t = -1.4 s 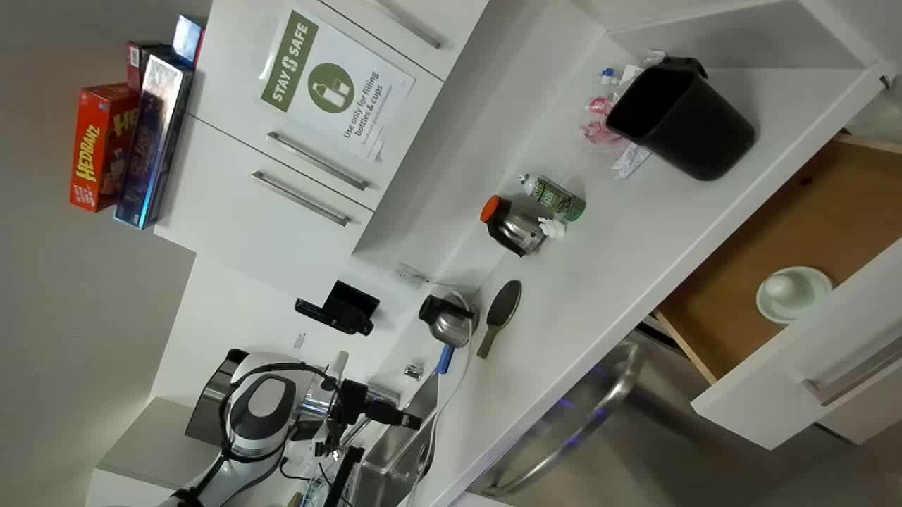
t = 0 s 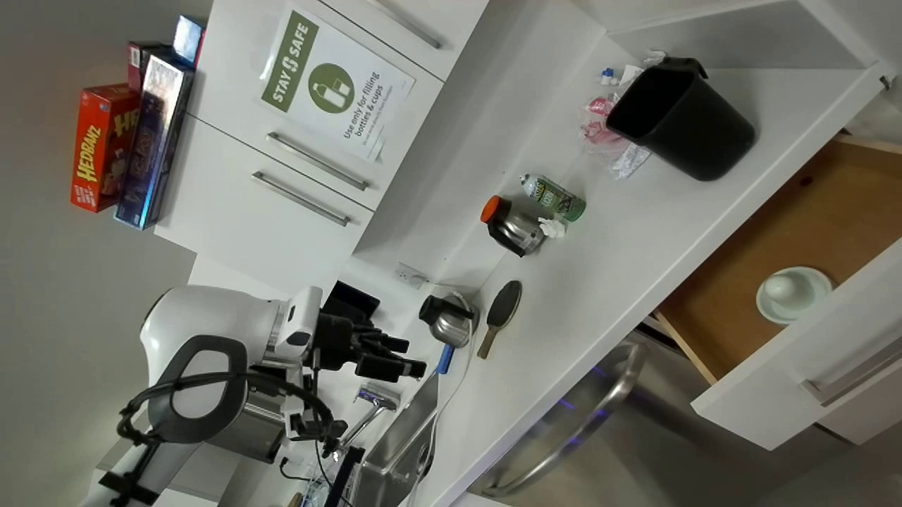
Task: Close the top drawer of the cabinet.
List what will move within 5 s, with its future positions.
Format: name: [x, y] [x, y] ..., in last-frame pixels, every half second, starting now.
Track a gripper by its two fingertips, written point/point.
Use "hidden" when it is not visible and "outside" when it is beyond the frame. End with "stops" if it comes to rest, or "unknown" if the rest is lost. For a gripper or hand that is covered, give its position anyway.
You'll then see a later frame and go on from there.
gripper: [423, 366]/[407, 347] [482, 353]/[454, 327] [483, 353]/[455, 327] [579, 346]/[531, 300] [686, 360]/[622, 300] [750, 374]/[688, 308] [847, 437]/[781, 358] [847, 418]/[789, 343] [860, 398]/[838, 364] [846, 370]/[846, 369] [826, 350]/[826, 350]

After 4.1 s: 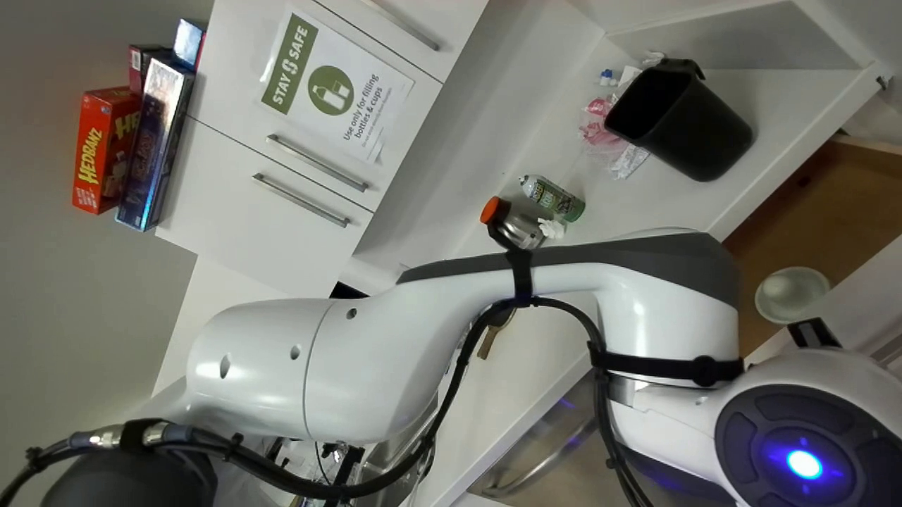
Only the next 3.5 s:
white drawer with wooden interior: [809, 287] [804, 283] [799, 277] [785, 262] [772, 247] [762, 237] stops
gripper: [861, 393]/[848, 373] [839, 363]/[839, 362] [820, 346]/[820, 345] [778, 315]/[778, 314] [718, 277]/[717, 277] [710, 275]/[710, 275] [734, 341]/[734, 340] [732, 395]/[732, 395]

